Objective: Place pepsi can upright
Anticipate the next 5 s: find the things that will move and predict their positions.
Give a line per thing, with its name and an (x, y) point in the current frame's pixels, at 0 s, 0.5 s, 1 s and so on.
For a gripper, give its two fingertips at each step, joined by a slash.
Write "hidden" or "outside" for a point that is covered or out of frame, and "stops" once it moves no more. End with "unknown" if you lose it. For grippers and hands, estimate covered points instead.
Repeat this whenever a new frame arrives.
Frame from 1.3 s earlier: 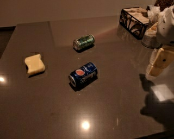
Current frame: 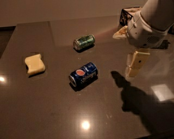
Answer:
blue pepsi can: (83, 74) (83, 74) (83, 74) (83, 74) (83, 74) (84, 76) (85, 74) (84, 69) (81, 62) (79, 58) (79, 57)
robot gripper: (129, 79)/(114, 37) (114, 82)/(93, 42) (101, 86)/(77, 50) (98, 89)/(72, 57) (95, 93)/(69, 62) (88, 90)/(74, 71) (85, 86)/(76, 70) (82, 79)/(76, 64) (77, 71)/(73, 56) (73, 64)/(71, 52) (71, 62)/(71, 50)

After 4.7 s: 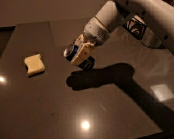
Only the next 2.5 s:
robot gripper: (73, 64)/(71, 51) (71, 61)/(72, 50) (70, 60)/(72, 49) (71, 60)/(73, 49) stops

